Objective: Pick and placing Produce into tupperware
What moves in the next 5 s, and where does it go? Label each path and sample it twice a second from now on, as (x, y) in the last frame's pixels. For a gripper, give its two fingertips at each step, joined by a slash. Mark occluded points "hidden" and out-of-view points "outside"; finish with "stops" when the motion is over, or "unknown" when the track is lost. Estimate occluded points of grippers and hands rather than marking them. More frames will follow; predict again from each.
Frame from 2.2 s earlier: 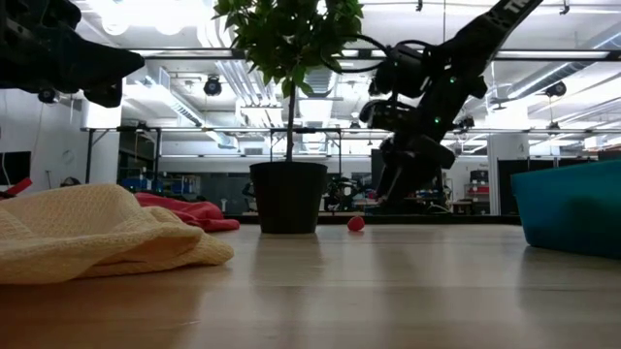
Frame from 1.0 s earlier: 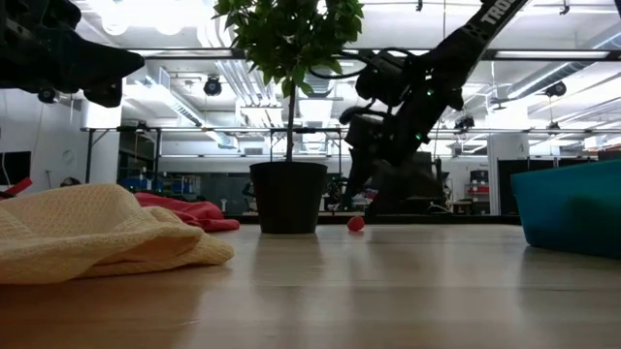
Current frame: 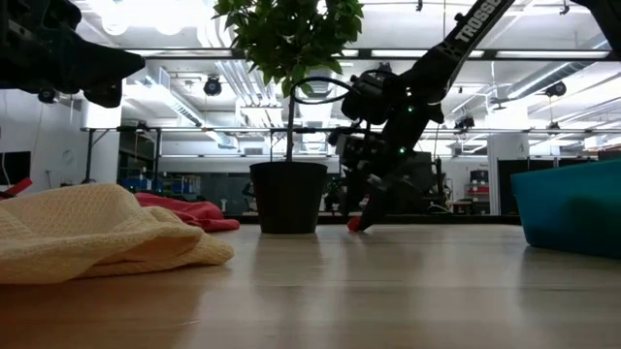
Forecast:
red toy strawberry: (356, 224) (357, 224) (357, 223) (384, 195) (430, 149) (509, 116) (596, 120) hidden hidden hidden hidden
robot's right gripper: (356, 227)/(341, 213) (360, 228)/(350, 220) (357, 227)/(352, 222) (364, 212)/(361, 210) (412, 159)/(409, 159) (507, 111)/(502, 115) (617, 140)/(606, 145) (606, 159)/(583, 166) outside/(427, 5) (414, 18)/(413, 18) (491, 20)/(491, 20)

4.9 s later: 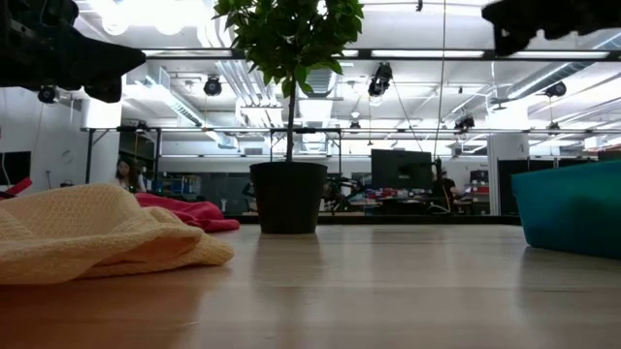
robot's left gripper: (142, 67)/(141, 66) (142, 68)/(141, 67) (143, 69)/(142, 68) (144, 70)/(143, 69) (144, 70)/(143, 69) (128, 50)/(127, 50) (152, 85)/(151, 84) (155, 94)/(154, 94) (153, 102)/(152, 102) stops
robot's right gripper: (481, 10)/(481, 10) (520, 37)/(520, 37) (502, 57)/(502, 57) (489, 85)/(489, 85) (488, 93)/(488, 93) stops

